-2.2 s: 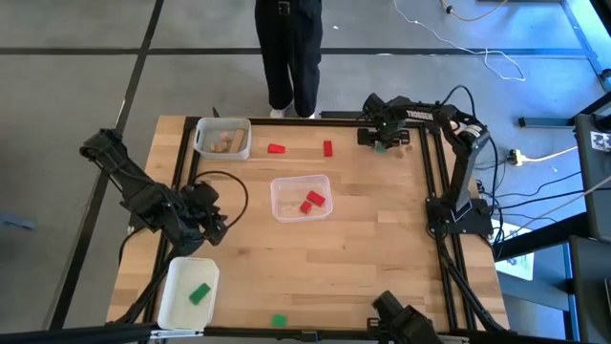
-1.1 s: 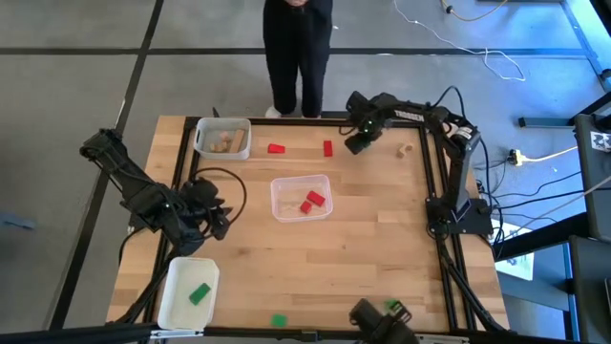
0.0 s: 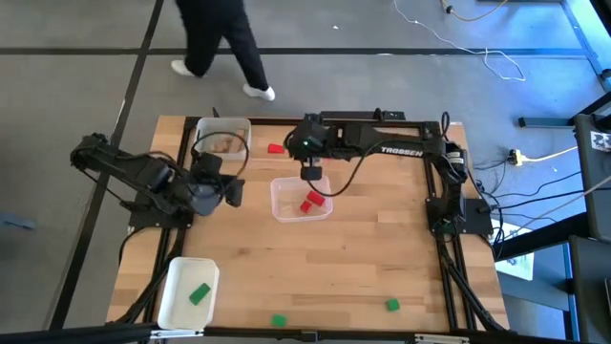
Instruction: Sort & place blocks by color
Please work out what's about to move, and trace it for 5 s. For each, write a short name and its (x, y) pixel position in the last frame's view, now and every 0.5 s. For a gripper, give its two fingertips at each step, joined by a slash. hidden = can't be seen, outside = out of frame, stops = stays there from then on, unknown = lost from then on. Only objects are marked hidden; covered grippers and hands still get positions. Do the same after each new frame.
long green block: hidden (276, 156) (274, 163) (275, 165) (275, 165) (275, 165) hidden hidden (273, 170) hidden hidden
robot's left gripper: (238, 177)/(245, 181) (249, 165)/(255, 168) (267, 163)/(273, 166) (275, 165)/(281, 168) (268, 161)/(274, 164) (267, 161)/(274, 164) (275, 161)/(282, 165) (278, 161)/(280, 162) (271, 165)/(273, 166) (234, 200)/(235, 201) (194, 248)/(196, 250)
robot's right gripper: (298, 150)/(298, 143) (287, 160)/(287, 153) (285, 167)/(285, 160) (288, 168)/(288, 161) (286, 168)/(286, 161) (286, 167)/(285, 160) (285, 167)/(285, 160) (285, 168)/(284, 161) (286, 173)/(285, 161) (302, 155)/(304, 144) (308, 176)/(308, 165)

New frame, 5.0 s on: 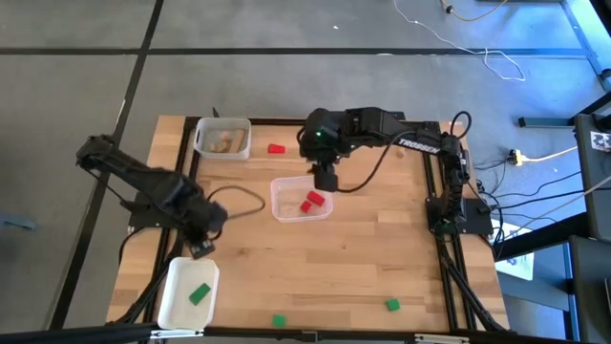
robot's left gripper: (197, 244)/(198, 247) (195, 281)/(197, 283) (194, 283)/(196, 287) (206, 283)/(208, 287) (230, 266)/(230, 272) (239, 253)/(240, 258) (252, 231)/(253, 236) (262, 188)/(264, 192) (266, 161)/(268, 164) (263, 152)/(266, 156) (262, 151)/(265, 154)
robot's right gripper: (308, 173)/(308, 162) (308, 185)/(306, 175) (309, 185)/(307, 175) (315, 195)/(312, 186) (335, 212)/(330, 203) (350, 201)/(346, 191) (350, 181)/(354, 172) (340, 138)/(348, 134) (333, 134)/(340, 132) (323, 147)/(328, 143) (324, 150)/(329, 146)

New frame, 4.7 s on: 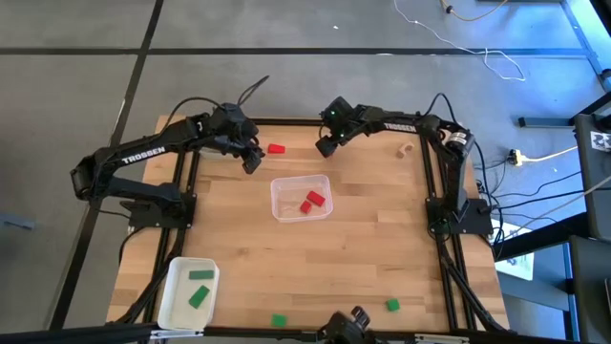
red block: hidden hidden (339, 151) (339, 150) (340, 149) (340, 149) (340, 149) (340, 147) (339, 145) hidden (309, 186)
robot's right gripper: (322, 146)/(328, 142) (323, 153)/(329, 149) (335, 153)/(341, 150) (333, 148)/(339, 143) (334, 149)/(340, 145) (334, 147)/(344, 141) (334, 153)/(343, 147) (337, 154)/(342, 150) (333, 145)/(337, 140) (316, 158)/(318, 152) (313, 185)/(313, 178)

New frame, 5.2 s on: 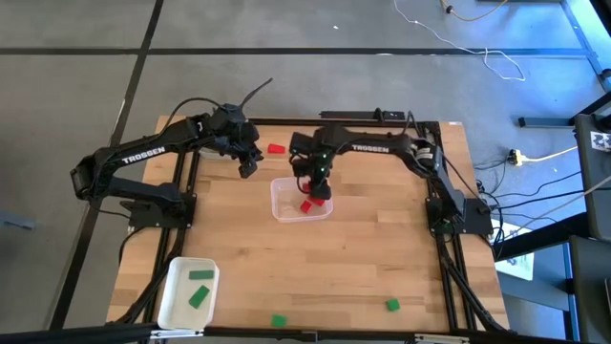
robot's left gripper: (262, 153)/(263, 158) (262, 153)/(263, 158) (262, 153)/(263, 158) (261, 150)/(262, 154) (268, 146)/(269, 151) (272, 146)/(273, 150) (272, 146)/(273, 150) (273, 141)/(276, 150) (273, 139)/(275, 153) stops
robot's right gripper: (313, 192)/(313, 186) (314, 198)/(313, 190) (309, 194)/(308, 182) (307, 161)/(308, 149) (320, 138)/(322, 128) (316, 137)/(319, 126) (305, 129)/(308, 117) (301, 124)/(303, 112) stops

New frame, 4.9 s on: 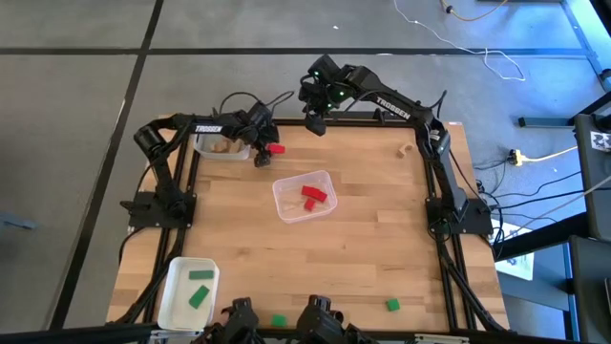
red block: (276, 148) (278, 150) (280, 152) (281, 152) (274, 150) (272, 155) (280, 174) (286, 188) (290, 189) (294, 190) (291, 194)
robot's left gripper: (272, 143)/(273, 155) (274, 148)/(274, 159) (273, 151)/(274, 157) (272, 153)/(273, 159) (267, 152)/(269, 158) (264, 154)/(265, 161) (277, 174)/(276, 181) (282, 185)/(281, 192) (287, 187)/(285, 195) stops
robot's right gripper: (301, 124)/(303, 112) (301, 124)/(303, 112) (300, 124)/(303, 112) (300, 123)/(302, 111) (300, 123)/(302, 111) (298, 129)/(299, 117) (300, 157)/(296, 147) (303, 156)/(299, 144) stops

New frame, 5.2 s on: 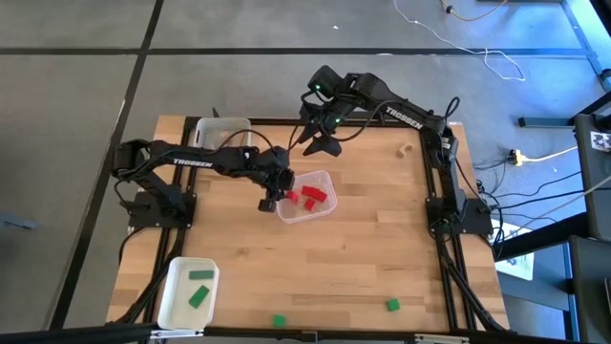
robot's left gripper: (291, 189)/(289, 197) (289, 185)/(287, 193) (275, 183)/(275, 191) (261, 172)/(263, 181) (254, 187)/(254, 196) (242, 201)/(240, 211) (237, 205)/(234, 215) (233, 210)/(230, 220) (215, 215)/(209, 224) (209, 212)/(202, 222) (208, 212)/(202, 222)
robot's right gripper: (304, 155)/(300, 144) (303, 155)/(299, 143) (306, 150)/(302, 139) (313, 149)/(309, 139) (313, 175)/(308, 164) (327, 234)/(319, 222) (324, 250)/(318, 234) (307, 255)/(302, 239) (294, 292)/(290, 276) (281, 319)/(279, 303) (276, 328)/(276, 311)

